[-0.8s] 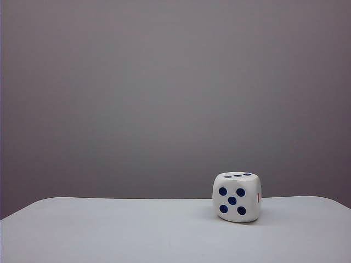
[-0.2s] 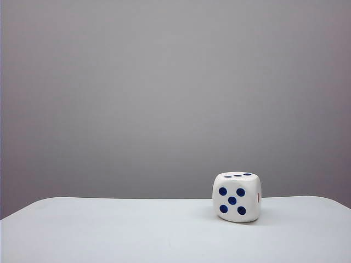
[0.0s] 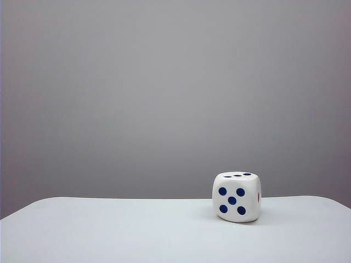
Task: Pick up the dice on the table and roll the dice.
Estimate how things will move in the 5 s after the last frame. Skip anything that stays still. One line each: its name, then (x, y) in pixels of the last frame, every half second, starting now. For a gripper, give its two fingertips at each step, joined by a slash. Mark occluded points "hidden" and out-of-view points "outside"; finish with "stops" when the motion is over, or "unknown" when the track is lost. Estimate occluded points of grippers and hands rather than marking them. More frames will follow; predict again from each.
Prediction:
white dice: (237, 197) (237, 197) (237, 197) (237, 197) (236, 197) (235, 197) hidden hidden (236, 186) (118, 201) (49, 204)
robot's left gripper: outside outside (60, 47)/(67, 46) (102, 108)/(107, 106) (112, 112)/(117, 110) (116, 115)/(120, 112) (103, 63)/(109, 60) (98, 49)/(104, 46) (102, 34)/(108, 29) (99, 32)/(105, 28) outside
robot's right gripper: outside outside (298, 55)/(299, 55) (256, 134)/(281, 148) (227, 170)/(258, 185) (237, 181)/(243, 184) (222, 125)/(226, 129) (213, 20)/(217, 27) outside outside outside

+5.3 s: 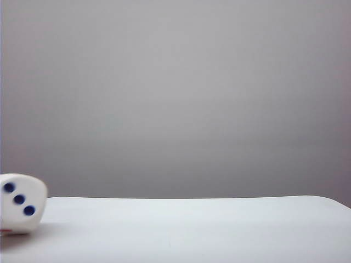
white dice: (16, 204) (3, 224) stops

